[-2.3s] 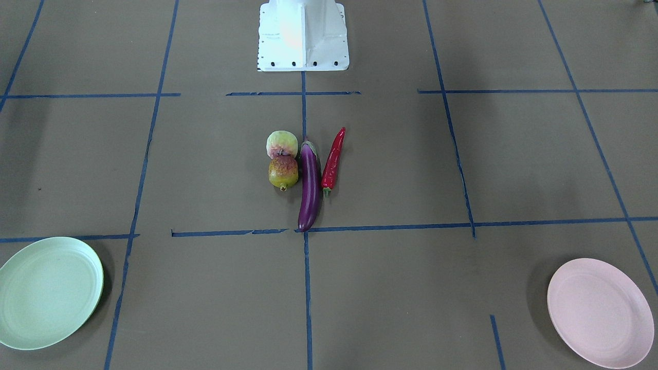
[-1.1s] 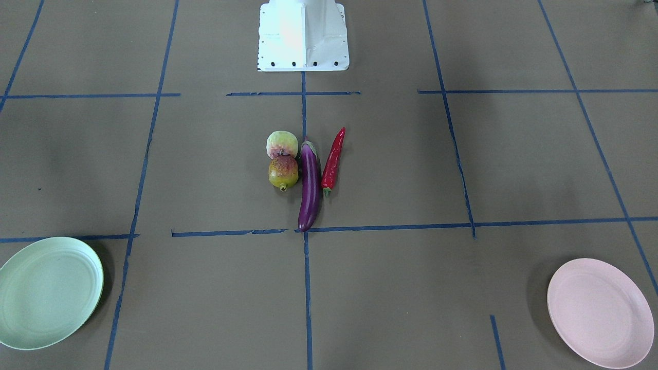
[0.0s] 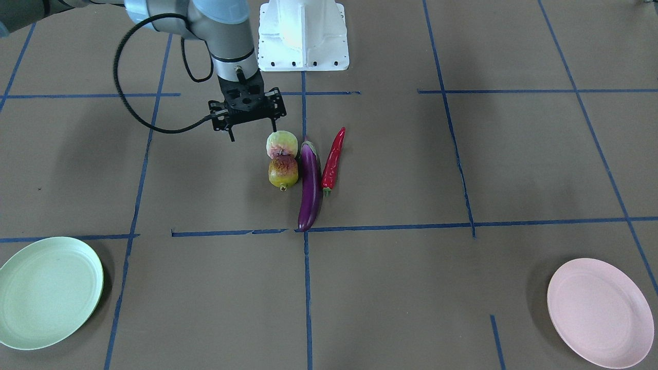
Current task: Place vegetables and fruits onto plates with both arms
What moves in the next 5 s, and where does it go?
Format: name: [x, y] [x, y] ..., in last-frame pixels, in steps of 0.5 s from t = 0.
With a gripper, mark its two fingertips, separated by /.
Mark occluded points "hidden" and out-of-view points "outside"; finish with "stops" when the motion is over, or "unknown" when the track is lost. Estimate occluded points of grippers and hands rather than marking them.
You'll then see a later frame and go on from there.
pale green peach: [282, 145] [282, 145] [282, 145] [281, 145] [279, 141] [272, 133] [183, 197] [99, 248] [36, 278] [25, 271] [29, 267]
robot's right gripper: [273, 131]/[234, 140] [301, 141]/[266, 147] [300, 146]/[265, 151] [300, 149]/[267, 153] [299, 145]/[270, 148] [290, 133]/[257, 137] [212, 183]/[171, 195] [112, 260]/[70, 280] [54, 270]/[16, 291] [49, 263]/[14, 282] [54, 260]/[11, 281]

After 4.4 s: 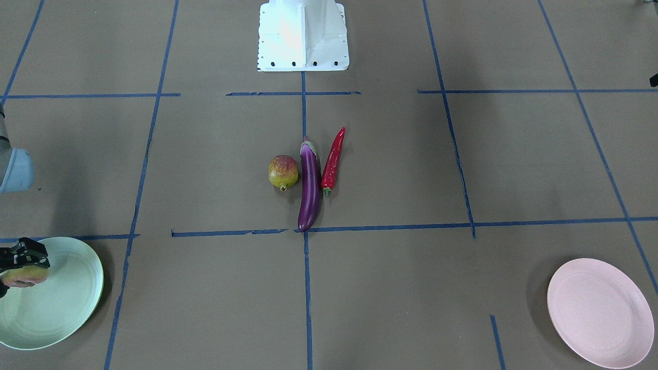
pale green peach: [25, 272] [28, 268] [32, 263] stops
purple eggplant: [309, 185] [309, 185] [309, 185] [309, 185] [309, 185] [309, 185] [309, 185] [309, 185] [310, 185] [322, 187] [412, 226]
robot's left gripper: outside/[653, 83] outside/[654, 84] outside [654, 127]/[611, 114] [521, 133]/[482, 119] [411, 132]/[372, 131] [339, 158]/[304, 161] [323, 157]/[293, 159] [321, 155]/[296, 157] [315, 155]/[302, 156] [383, 171]/[371, 174]
robot's right gripper: [47, 264]/[12, 283] [56, 259]/[15, 280] outside outside outside stops

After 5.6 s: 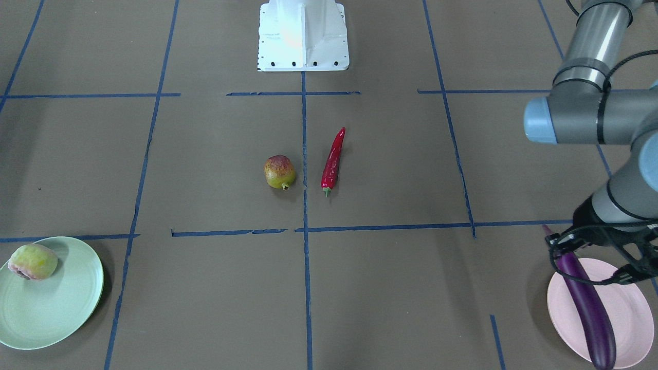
red-green pomegranate: [280, 172] [280, 172] [280, 172] [280, 172] [280, 172] [280, 172] [280, 172] [280, 172] [279, 174] [277, 176] [251, 192]
purple eggplant: [587, 304] [600, 310] [614, 315] [622, 320] [614, 321] stops
robot's left gripper: [564, 250]/[551, 254] [617, 281]/[604, 283] [626, 282]/[604, 284] [647, 262]/[606, 263] [642, 237]/[599, 238] [638, 230]/[595, 231] [634, 229]/[592, 231] [625, 228]/[584, 230] stops
robot's right gripper: outside outside outside outside [45, 185]/outside [187, 184]/[146, 208] [278, 171]/[242, 189] [297, 163]/[263, 178] [297, 166]/[264, 180] [297, 171]/[268, 183] [279, 188]/[249, 198]

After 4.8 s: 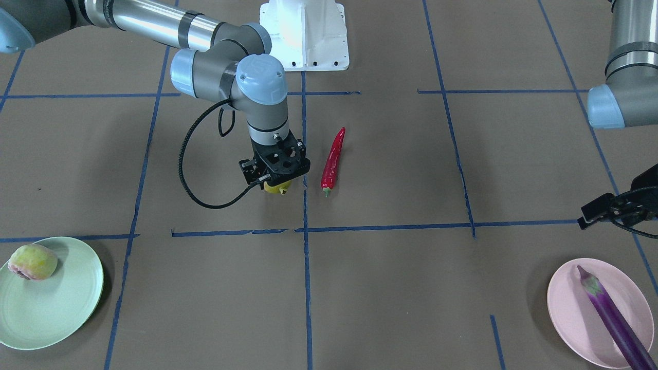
red-green pomegranate: [277, 178] [205, 216] [134, 254] [63, 293] stops
red chili pepper: [333, 161] [333, 161] [333, 161] [333, 161] [333, 161] [333, 161] [333, 161] [333, 161] [333, 161] [331, 161] [366, 178]
robot's left gripper: [623, 224]/[582, 225] [618, 223]/[578, 224] [612, 223]/[571, 224] [607, 222]/[566, 224] [603, 222]/[563, 224] [566, 217]/[526, 216] [470, 203]/[432, 199] [393, 184]/[356, 181] [352, 172]/[322, 169] [337, 176]/[313, 173] [335, 177]/[319, 176]
robot's right gripper: [290, 178]/[263, 188] [222, 227]/[187, 235] [114, 276]/[75, 287] [85, 287]/[49, 298] [72, 291]/[24, 305] outside outside outside outside stops

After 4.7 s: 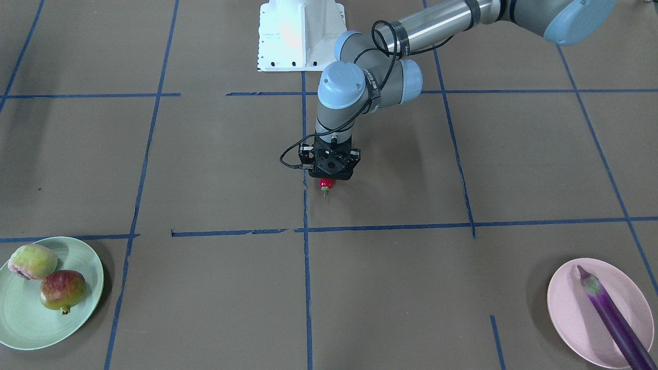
red chili pepper: [331, 161] [387, 188] [443, 215] [494, 245] [540, 277] [585, 307] stops
robot's left gripper: [336, 176]/[315, 174] [337, 179]/[325, 178] [402, 209]/[389, 210] [539, 271]/[525, 275] [598, 306]/[583, 310] [629, 310]/[587, 316] outside/[621, 279] outside/[650, 190] outside outside outside

